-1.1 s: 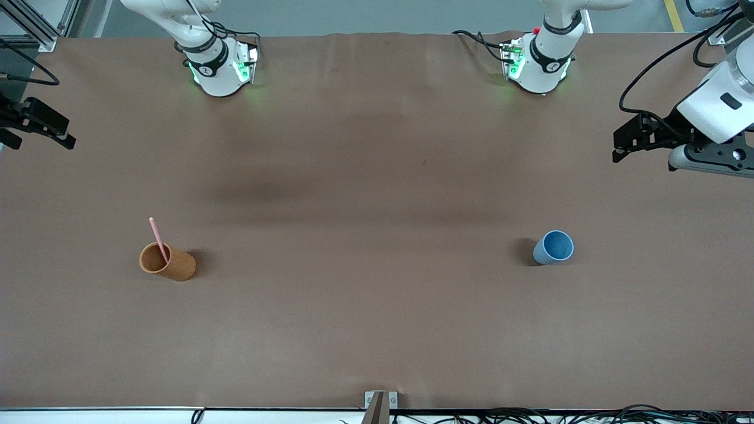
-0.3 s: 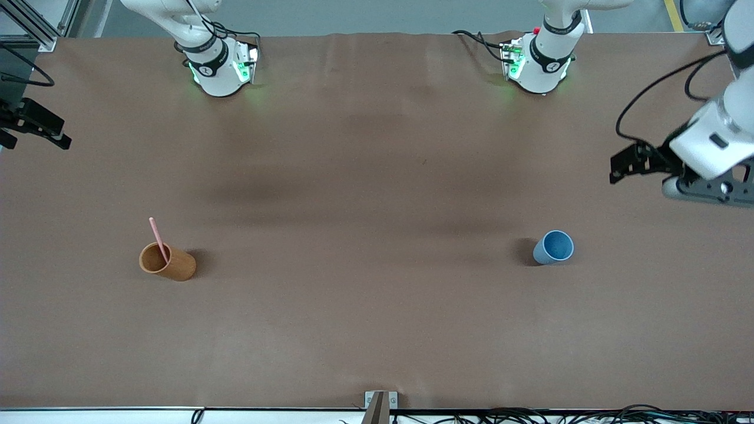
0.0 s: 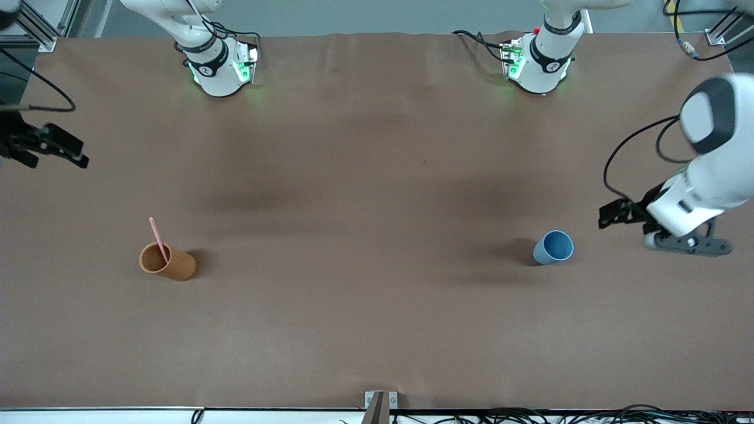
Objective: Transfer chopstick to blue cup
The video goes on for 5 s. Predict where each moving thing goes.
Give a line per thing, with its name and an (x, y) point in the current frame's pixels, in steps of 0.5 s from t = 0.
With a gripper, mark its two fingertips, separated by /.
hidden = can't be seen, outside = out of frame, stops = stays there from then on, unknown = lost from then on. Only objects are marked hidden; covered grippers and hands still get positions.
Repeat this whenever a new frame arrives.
pink chopstick: (161, 247) (161, 247) (161, 247) (161, 247) (163, 248) (158, 240) (138, 216) (148, 198) (253, 200) (334, 200) (373, 198)
blue cup: (554, 247) (554, 247) (554, 247) (547, 249) (501, 243) (436, 227) (411, 227) (392, 226) stops
robot's left gripper: (601, 225)/(642, 230) (563, 252)/(597, 254) (553, 251)/(578, 252) (562, 256)/(565, 256) (516, 247)/(518, 247) (424, 215)/(426, 215) (406, 219)/(408, 218) (399, 224)/(400, 224) (391, 230)/(410, 224) (434, 243)/(472, 234) (521, 233)/(566, 231)
robot's right gripper: (38, 163)/(85, 164) (98, 208)/(135, 208) (134, 215)/(158, 215) (144, 219)/(162, 219) (147, 222)/(157, 222) (150, 221)/(153, 221) (92, 187)/(96, 187) (117, 163)/(122, 163) (249, 161)/(253, 162) (334, 167)/(338, 169) (373, 165)/(377, 166)

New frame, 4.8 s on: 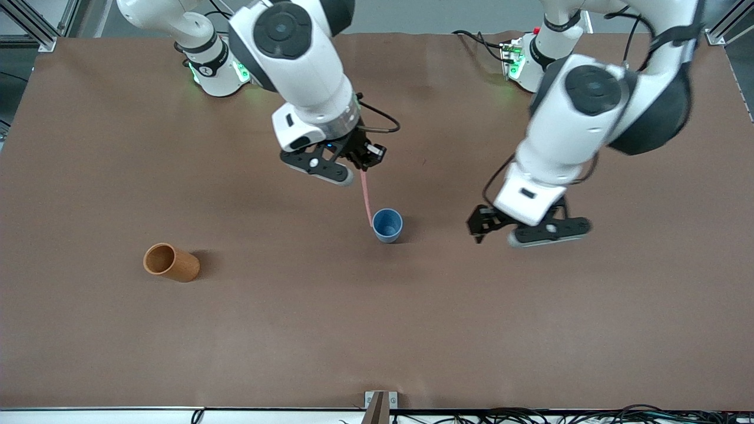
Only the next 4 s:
pink chopstick: (368, 198) (381, 199) (388, 205) stops
robot's left gripper: (478, 240)/(520, 234) (582, 210)/(631, 214) (613, 142)/(667, 149) (607, 139)/(659, 147) (609, 141)/(661, 149) (613, 143)/(666, 151) stops
robot's right gripper: (362, 165)/(366, 167) (379, 166)/(383, 168) (386, 171)/(397, 174) (355, 174)/(393, 186) (205, 166)/(246, 179) (94, 131)/(136, 139) (39, 124)/(85, 130) (2, 120)/(51, 125) (17, 119)/(68, 119)

